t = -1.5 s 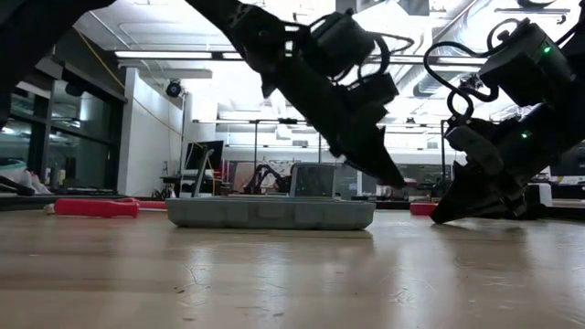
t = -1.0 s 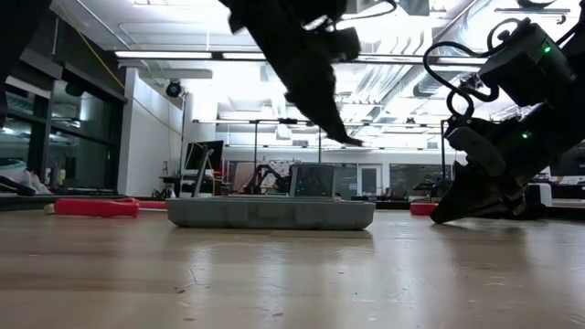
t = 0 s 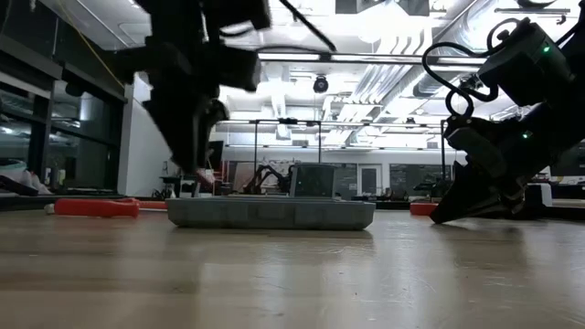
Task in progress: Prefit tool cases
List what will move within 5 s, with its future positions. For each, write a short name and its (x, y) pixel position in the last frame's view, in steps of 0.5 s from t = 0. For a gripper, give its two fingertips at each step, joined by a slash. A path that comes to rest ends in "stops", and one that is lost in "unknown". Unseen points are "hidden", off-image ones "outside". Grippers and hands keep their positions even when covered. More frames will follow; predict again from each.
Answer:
small red tool holder: (205, 175) hidden hidden hidden (220, 196) hidden (226, 196) hidden hidden hidden hidden
robot's left gripper: (198, 172)/(193, 171) (208, 194)/(205, 193) (214, 209)/(211, 209) (211, 197)/(207, 198) (213, 202)/(208, 202) (218, 210)/(213, 210) (215, 205)/(211, 206) (221, 197)/(216, 197) (223, 210)/(218, 210) (228, 213)/(219, 214) (231, 211)/(223, 214)
robot's right gripper: (433, 220)/(433, 220) (432, 219)/(432, 219) (432, 219)/(432, 219) (432, 219)/(432, 219) (432, 218)/(432, 218) (432, 218)/(432, 218) (432, 218)/(432, 218) (432, 218)/(432, 218) (432, 218)/(432, 218) (432, 218)/(432, 218) (387, 171)/(387, 171)

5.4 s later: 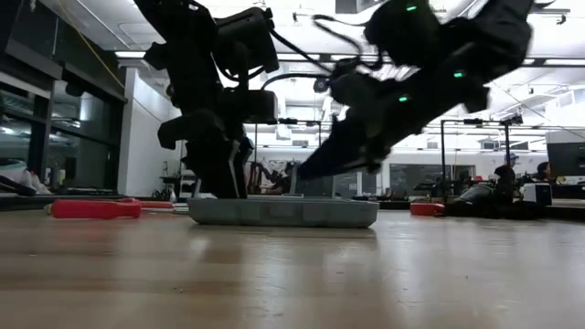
robot's left gripper: (244, 207)/(237, 209) (245, 205)/(239, 208) (242, 207)/(237, 209) (244, 205)/(239, 208) (240, 205)/(235, 208) (236, 187)/(231, 189) (228, 186)/(227, 186) (220, 194)/(220, 194) (227, 194)/(227, 194) (232, 197)/(232, 197) (230, 198)/(230, 198)
robot's right gripper: (303, 174)/(303, 174) (274, 182)/(274, 182) (276, 184)/(276, 184) (278, 187)/(278, 187) (279, 188)/(279, 188) (281, 190)/(281, 190) (276, 186)/(276, 186) (243, 195)/(243, 195) (247, 203)/(247, 203) (261, 200)/(261, 200) (263, 201)/(263, 201)

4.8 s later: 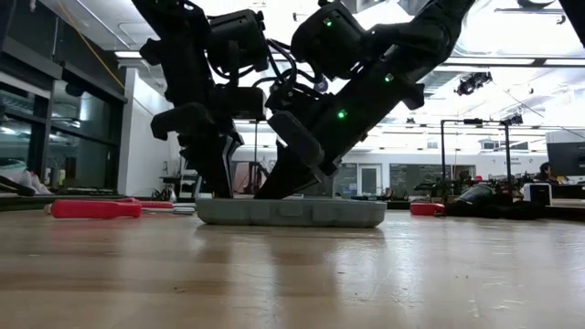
robot's left gripper: (229, 198)/(229, 198) (231, 198)/(231, 198) (233, 197)/(233, 197) (233, 197)/(233, 197) (233, 196)/(233, 196) (234, 180)/(234, 180) (230, 179)/(230, 179) (226, 206)/(226, 206) (236, 215)/(236, 215) (241, 210)/(241, 210) (245, 201)/(245, 201)
robot's right gripper: (262, 202)/(262, 202) (258, 199)/(258, 199) (255, 209)/(255, 209) (250, 213)/(250, 213) (252, 213)/(252, 213) (256, 214)/(256, 214) (257, 215)/(257, 215) (258, 217)/(258, 217) (262, 219)/(262, 219) stops

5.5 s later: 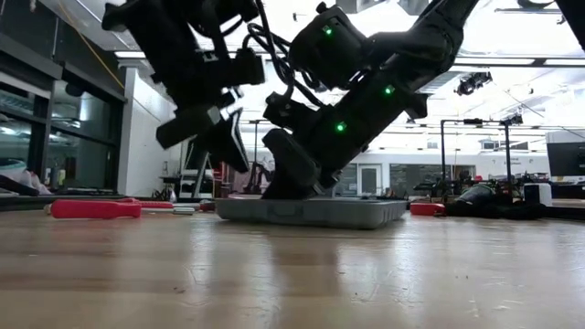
gray plastic tool case: (310, 213) (313, 213) (314, 213) (327, 214) (340, 215) (356, 215) (359, 215) (359, 215) (350, 214) (332, 214) (330, 214)
robot's left gripper: (248, 168)/(248, 168) (231, 173)/(231, 173) (219, 214)/(219, 214) (221, 212)/(221, 212) (259, 188)/(259, 188) (259, 189)/(259, 189) (299, 152)/(298, 152) (304, 187)/(296, 187) (307, 212)/(298, 214) (295, 197)/(287, 200) (286, 203)/(278, 204)
robot's right gripper: (264, 218)/(264, 218) (266, 219)/(266, 219) (264, 220)/(264, 220) (264, 224)/(264, 224) (258, 220)/(258, 220) (293, 176)/(293, 176) (352, 160)/(352, 160) (356, 164)/(356, 164) (357, 164)/(357, 165) (360, 171)/(360, 171) (361, 173)/(361, 173)

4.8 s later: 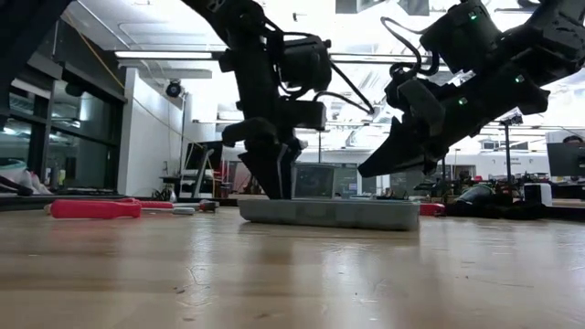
gray plastic tool case: (329, 214) (332, 214) (332, 214) (323, 213) (320, 212) (320, 213) (319, 212) (312, 212) (303, 213) stops
small red tool holder: hidden hidden (298, 198) (295, 186) (285, 177) (274, 185) (267, 195) (261, 198) (256, 197) stops
robot's left gripper: (288, 199)/(279, 201) (284, 219)/(275, 220) (281, 216)/(280, 217) (283, 191)/(282, 192) (276, 167)/(276, 169) (257, 193)/(256, 195) (253, 210)/(252, 212) (255, 200)/(252, 212) (253, 155)/(252, 163) (215, 188)/(220, 194) (207, 146)/(214, 150)
robot's right gripper: (361, 173)/(361, 173) (363, 176)/(363, 176) (364, 177)/(364, 177) (366, 200)/(366, 200) (351, 180)/(351, 180) (339, 161)/(339, 161) (292, 194)/(292, 194) (291, 195)/(291, 195) (291, 195)/(291, 195) (279, 193)/(279, 193) (261, 166)/(261, 165)

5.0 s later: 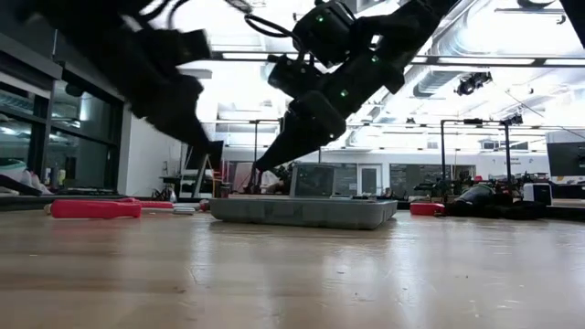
gray plastic tool case: (303, 213) (303, 213) (320, 213) (349, 214) (355, 214) stops
small red tool holder: (256, 197) (256, 197) (256, 197) hidden hidden hidden hidden hidden hidden (286, 190) (287, 191)
red-handled screwdriver: (96, 208) (96, 208) (100, 209) (123, 210) (158, 210) stops
silver metal extension bar: (184, 211) (184, 211) (191, 212) (180, 215) (126, 217) stops
robot's left gripper: (207, 146)/(214, 150) (204, 153)/(212, 149) (226, 204)/(234, 198) (260, 210)/(266, 202) (260, 211)/(266, 203) (260, 210)/(267, 202) (259, 210)/(266, 202) (260, 209)/(267, 202) (260, 209)/(266, 202) (260, 207)/(266, 201) (263, 204)/(269, 198)
robot's right gripper: (261, 166)/(261, 165) (254, 190)/(252, 188) (256, 192)/(254, 190) (288, 212)/(283, 210) (316, 214)/(306, 212) (304, 214)/(296, 211) (304, 226)/(299, 224) (308, 206)/(304, 205) (289, 181)/(288, 182) (295, 190)/(296, 191) (296, 191)/(297, 193)

